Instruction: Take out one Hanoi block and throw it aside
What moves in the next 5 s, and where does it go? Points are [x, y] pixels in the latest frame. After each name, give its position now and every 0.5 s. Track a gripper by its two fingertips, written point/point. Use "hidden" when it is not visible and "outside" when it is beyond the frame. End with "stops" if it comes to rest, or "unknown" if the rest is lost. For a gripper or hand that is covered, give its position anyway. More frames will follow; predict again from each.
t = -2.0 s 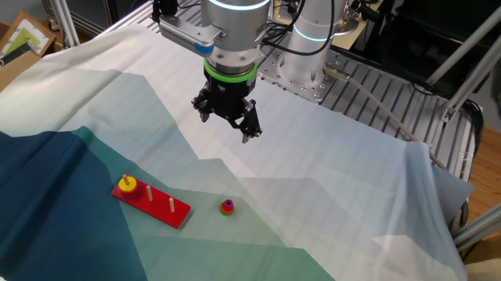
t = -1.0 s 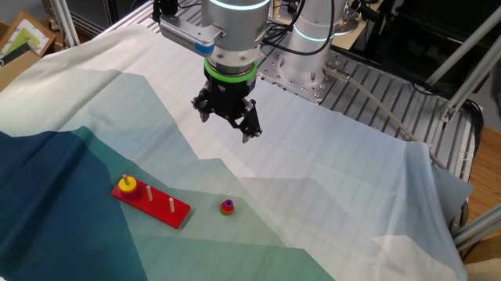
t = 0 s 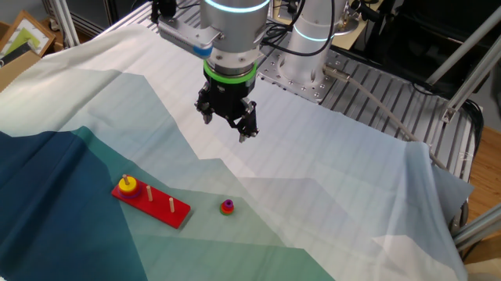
gripper: [243, 146]/[209, 126] [232, 144]/[217, 135] [225, 140]/[224, 140] stops

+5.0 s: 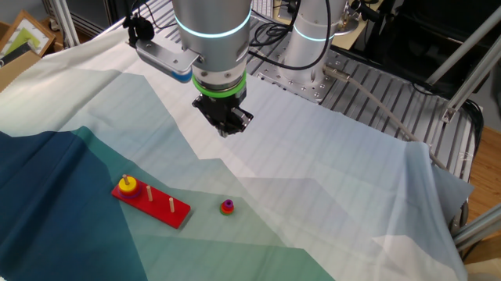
gripper: [225, 140]/[225, 140] [225, 140]/[225, 140] [224, 140]/[224, 140] [217, 145]/[217, 145] [201, 152]/[201, 152] [185, 157]/[185, 157] [177, 160]/[177, 160] stops

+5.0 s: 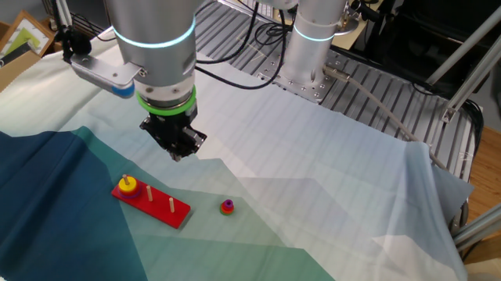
gripper: [178, 160]/[178, 160] [177, 161]/[177, 161] [177, 162]/[177, 162] [158, 168]/[158, 168] [125, 175]/[125, 175] [120, 176]/[120, 176] [116, 181]/[116, 181] stops

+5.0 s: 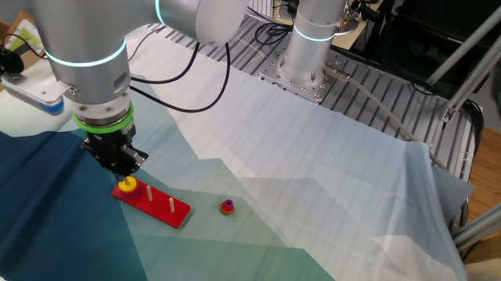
gripper: [118, 180]/[118, 180] [117, 182]/[117, 182] [117, 181]/[117, 181] [117, 180]/[117, 180] [108, 172]/[108, 172] [108, 167]/[108, 167] [108, 174]/[108, 174] [110, 177]/[110, 177] [115, 177]/[115, 177] [117, 183]/[111, 178] [118, 185]/[112, 179]

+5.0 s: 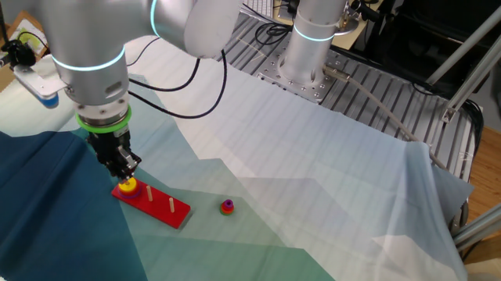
gripper: [124, 186]/[112, 176] [123, 188]/[112, 178] [123, 188]/[111, 178] [123, 189]/[112, 178] [125, 187]/[113, 176] [122, 189]/[111, 178] [122, 191]/[110, 180] [124, 192]/[112, 181] [123, 196]/[112, 186] stops

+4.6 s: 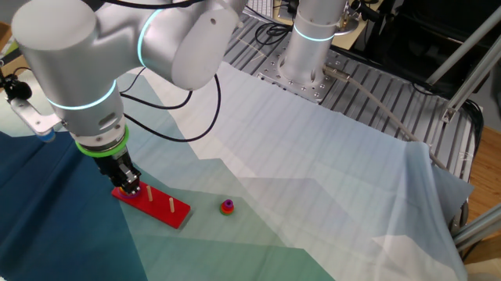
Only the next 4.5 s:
yellow ring: [128, 184] [128, 185] [128, 185] [128, 184] [130, 174] [139, 162] [152, 149] [159, 143] [179, 162] [179, 162]
gripper: [124, 196]/[113, 185] [124, 196]/[113, 186] [123, 197]/[112, 187] [123, 196]/[113, 187] [123, 192]/[113, 183] [129, 178]/[119, 169] [145, 164]/[135, 155] [154, 153]/[145, 145] [154, 154]/[144, 144] [156, 158]/[141, 142]

